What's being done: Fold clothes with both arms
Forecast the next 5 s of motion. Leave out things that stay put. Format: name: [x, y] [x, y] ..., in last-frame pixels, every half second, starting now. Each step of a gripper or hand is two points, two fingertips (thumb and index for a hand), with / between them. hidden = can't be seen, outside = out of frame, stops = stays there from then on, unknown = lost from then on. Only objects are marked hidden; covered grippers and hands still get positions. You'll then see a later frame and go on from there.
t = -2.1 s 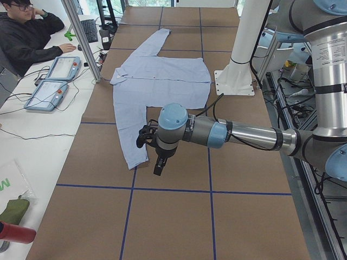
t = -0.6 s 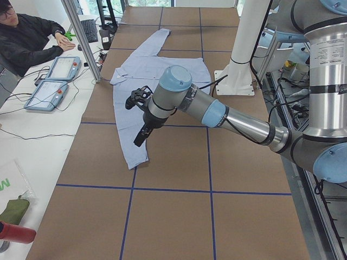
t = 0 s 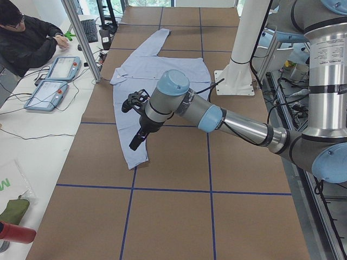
hand on the left: [65, 40]/[69, 45] [29, 27]/[28, 27] outside outside [9, 26]/[4, 21] [8, 28]/[5, 24] [10, 29]/[5, 26] stops
hand on the right: [57, 42]/[63, 47] [47, 52]/[51, 55] [51, 54]/[55, 57] [57, 53]/[63, 55] [57, 53]/[63, 56] [57, 53]/[62, 56] [57, 51]/[61, 54] stops
robot's right gripper: [168, 1]/outside [164, 14]/[164, 11] [163, 20]/[164, 17] [165, 27]/[166, 24] [168, 31]/[169, 28] [169, 32]/[169, 29] [169, 32]/[169, 30] [168, 32]/[168, 31] [166, 30]/[166, 30] [155, 28]/[155, 28] [144, 42]/[144, 42]

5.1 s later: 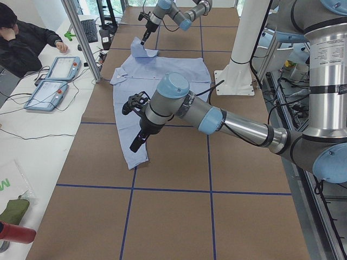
robot's left gripper: [133, 150]/[145, 136] [133, 150]/[145, 136] [133, 151]/[145, 136] [133, 152]/[145, 137] [133, 153]/[144, 138] [129, 149]/[141, 134] [121, 158]/[135, 144] [123, 175]/[135, 159] [130, 184]/[138, 166] [135, 180]/[140, 162] [137, 173]/[140, 156]
robot's right gripper: [141, 47]/[141, 47] [135, 62]/[135, 62] [138, 72]/[138, 72] [139, 78]/[139, 78] [141, 84]/[142, 80] [136, 77]/[139, 68] [132, 48]/[133, 42] [142, 23]/[141, 18] [154, 14]/[151, 10] stops

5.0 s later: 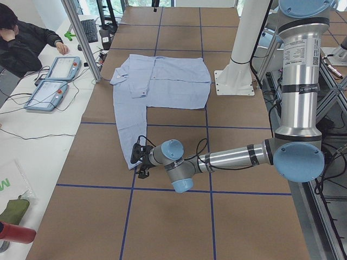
light blue shirt: [155, 90] [155, 90] [155, 90] [155, 90] [155, 90] [155, 89] [155, 88] [156, 87] [158, 84] [159, 83] [160, 82]
hand on the left: [12, 30]/[6, 28] [12, 30]/[6, 28] [32, 37]/[31, 41] [49, 42]/[52, 51] [49, 37]/[53, 44] [50, 33]/[53, 38] stops
hand on the right: [58, 51]/[63, 54] [58, 51]/[63, 54] [53, 47]/[57, 50] [48, 44]/[52, 46] [47, 45]/[51, 48] [46, 46]/[50, 50] [48, 48]/[52, 52] [50, 50]/[55, 54] stops
robot's left gripper: [137, 173]/[140, 156] [135, 168]/[138, 153] [140, 162]/[142, 148] [141, 165]/[142, 151] [141, 163]/[142, 154] [143, 154]/[143, 154] [141, 133]/[141, 133] [135, 96]/[135, 96] [139, 72]/[139, 72] [141, 62]/[141, 62] [149, 60]/[149, 59]

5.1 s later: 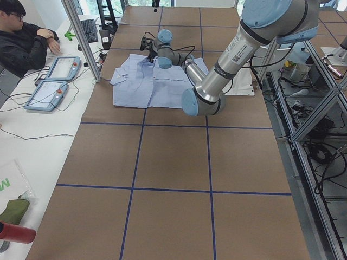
hand on the left: [50, 31]/[54, 36] [50, 32]/[54, 37] [51, 32]/[55, 36] [44, 28]/[49, 33] [29, 26]/[30, 28] [16, 29]/[11, 26] outside outside outside outside outside
hand on the right: [50, 50]/[56, 54] [50, 51]/[55, 56] [50, 51]/[55, 55] [53, 51]/[58, 55] [56, 52]/[61, 56] stops
robot's left gripper: [150, 59]/[150, 59] [152, 60]/[153, 55] [156, 62]/[159, 52] [159, 65]/[164, 54] [166, 82]/[171, 70] [178, 96]/[180, 83] [197, 102]/[196, 90] [200, 109]/[198, 99] [199, 107]/[198, 101] [199, 109]/[198, 103] [199, 109]/[199, 104]
robot's right gripper: [155, 13]/[153, 9] [155, 14]/[153, 9] [155, 14]/[154, 9] [161, 23]/[162, 19] [177, 36]/[178, 33] [186, 48]/[188, 43] stops

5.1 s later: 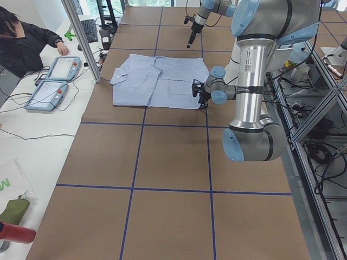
light blue shirt: [160, 82] [160, 82] [160, 81] [160, 81] [160, 81] [160, 81] [162, 80] [165, 78] [168, 77] [168, 77] [164, 81]
robot's left gripper: [200, 109]/[199, 104] [200, 107]/[200, 105] [200, 104]/[200, 104] [200, 102]/[200, 102] [200, 101]/[200, 101] [200, 101]/[200, 101] [200, 101]/[200, 101] [200, 99]/[200, 99] [206, 83]/[206, 83] [209, 68]/[209, 67] [179, 79]/[179, 79]
robot's right gripper: [188, 49]/[189, 44] [188, 49]/[189, 45] [191, 50]/[192, 45] [195, 53]/[197, 49] [198, 56]/[200, 53] [200, 60]/[201, 57] [200, 61]/[201, 59] [200, 60]/[200, 60] [201, 47]/[201, 47] [199, 28]/[199, 28] [181, 32]/[181, 32]

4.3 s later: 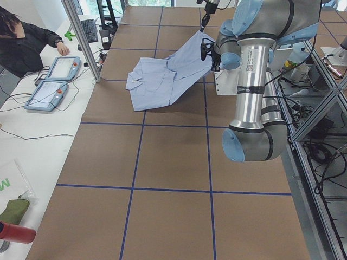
light blue shirt: [170, 76] [166, 79] [161, 83] [159, 84] [157, 83] stops
robot's left gripper: [212, 71]/[212, 70] [192, 73]/[192, 72] [164, 88]/[164, 87] [151, 87]/[151, 87] [144, 87]/[144, 87] [140, 99]/[140, 99] [138, 105]/[138, 105] [136, 105]/[136, 104] [133, 105]/[136, 99] [147, 103]/[152, 93] [166, 106]/[169, 95]
robot's right gripper: [201, 33]/[201, 33] [191, 29]/[191, 29] [167, 38]/[167, 38] [153, 42]/[153, 42] [147, 48]/[147, 48] [145, 54]/[145, 54] [145, 53]/[145, 53] [145, 51]/[145, 51] [144, 52]/[146, 50] stops

